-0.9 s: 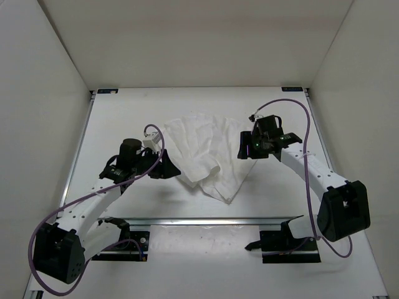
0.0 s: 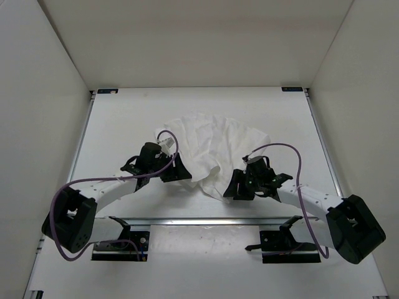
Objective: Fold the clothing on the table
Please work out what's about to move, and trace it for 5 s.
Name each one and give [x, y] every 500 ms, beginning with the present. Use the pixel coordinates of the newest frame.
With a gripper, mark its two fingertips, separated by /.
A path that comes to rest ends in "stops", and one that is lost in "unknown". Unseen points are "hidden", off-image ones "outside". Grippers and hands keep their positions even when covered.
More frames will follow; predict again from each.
white pleated skirt: [213, 151] [213, 149] [211, 141] [206, 120] [201, 98] [201, 125] [201, 134] [203, 138] [208, 151] [213, 171] [210, 167]
robot's left gripper: [183, 178]/[191, 176] [189, 174]/[189, 174] [174, 132]/[174, 132] [166, 101]/[166, 101] [163, 102]/[163, 102] [163, 169]/[175, 164] [164, 170]/[175, 166] [173, 169]/[173, 169] [167, 169]/[167, 169] [168, 178]/[168, 178] [172, 157]/[172, 157]
robot's right gripper: [224, 195]/[233, 197] [228, 195]/[230, 195] [250, 142]/[251, 142] [243, 103]/[244, 103] [248, 98]/[249, 99] [240, 156]/[247, 159] [236, 165]/[245, 168] [239, 166]/[240, 167] [248, 169]/[250, 170] [255, 190]/[256, 190] [250, 167]/[251, 168]

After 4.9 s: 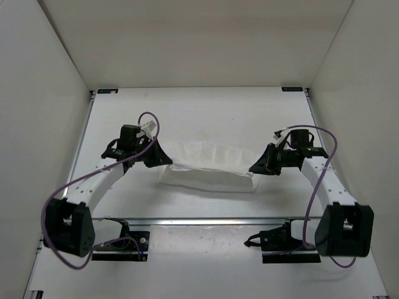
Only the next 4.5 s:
white pleated skirt: [209, 168] [212, 162] [213, 162] [215, 162] [218, 159] [231, 136] [229, 132] [226, 134] [224, 134] [221, 134]
robot's left gripper: [171, 161]/[171, 161] [162, 133]/[171, 127] [159, 168]/[170, 163] [160, 175]/[171, 171] [171, 178]/[176, 175] [198, 135]/[198, 135] [208, 148]/[208, 148] [209, 148]/[209, 148] [203, 151]/[206, 148] [186, 153]/[191, 147]
robot's right gripper: [250, 170]/[252, 171] [253, 128]/[259, 133] [252, 178]/[261, 186] [257, 175]/[259, 178] [258, 176]/[259, 178] [270, 144]/[271, 146] [235, 118]/[237, 119] [208, 140]/[210, 140] [211, 128]/[216, 129] [214, 134]/[216, 136]

